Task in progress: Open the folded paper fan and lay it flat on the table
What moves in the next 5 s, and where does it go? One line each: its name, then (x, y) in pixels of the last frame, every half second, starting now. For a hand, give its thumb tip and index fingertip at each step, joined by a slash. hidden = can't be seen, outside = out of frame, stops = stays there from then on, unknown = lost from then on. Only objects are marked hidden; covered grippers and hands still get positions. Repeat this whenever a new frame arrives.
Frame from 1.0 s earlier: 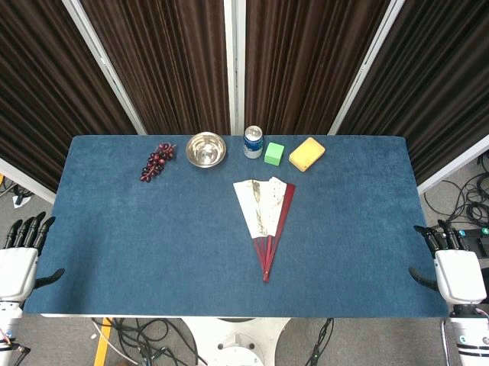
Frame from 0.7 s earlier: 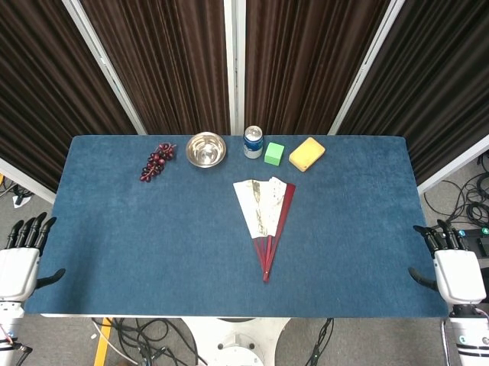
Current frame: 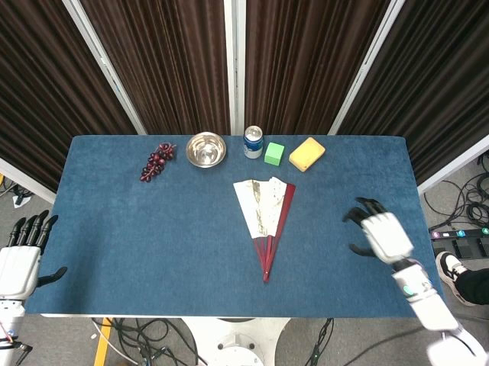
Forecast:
paper folding fan with red ribs: (264, 214) (264, 214) (264, 213) (262, 210) (265, 203) (259, 194) (237, 196) (228, 202) (224, 203) (220, 204) (228, 197)
left robot hand: (66, 268)/(57, 216) (66, 269)/(57, 217) (68, 270)/(60, 218) (73, 265)/(64, 213) (102, 247)/(95, 192) (158, 231)/(158, 174) (194, 229)/(196, 175) (197, 221)/(206, 172) (196, 214)/(209, 186) (195, 210)/(202, 195) (178, 213)/(182, 196)
right robot hand: (349, 246)/(343, 219) (293, 233)/(286, 211) (278, 236)/(271, 220) (273, 228)/(267, 217) (266, 216)/(257, 207) (256, 209)/(244, 198) (234, 211)/(221, 199) (225, 213)/(213, 201) (222, 212)/(210, 199) (223, 211)/(213, 198) (239, 210)/(228, 198)

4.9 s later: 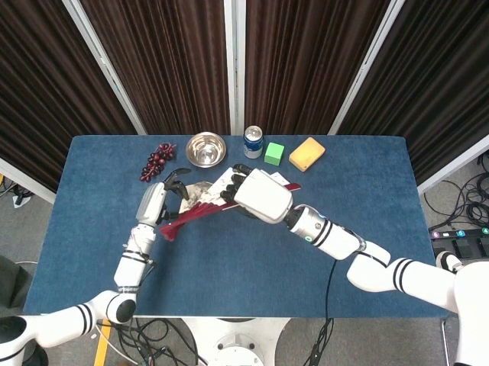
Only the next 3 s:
paper folding fan with red ribs: (225, 197) (237, 195) (244, 197) (244, 208) (240, 214) (238, 217) (239, 220)
left robot hand: (182, 213)/(187, 196) (163, 214)/(161, 196) (152, 216)/(148, 192) (157, 223)/(160, 183) (155, 232)/(163, 183) (138, 237)/(142, 186) (95, 246)/(87, 194)
right robot hand: (234, 208)/(222, 196) (261, 216)/(249, 204) (280, 223)/(268, 212) (290, 235)/(269, 209) (310, 246)/(286, 207) (350, 248)/(338, 201) (399, 250)/(402, 205)

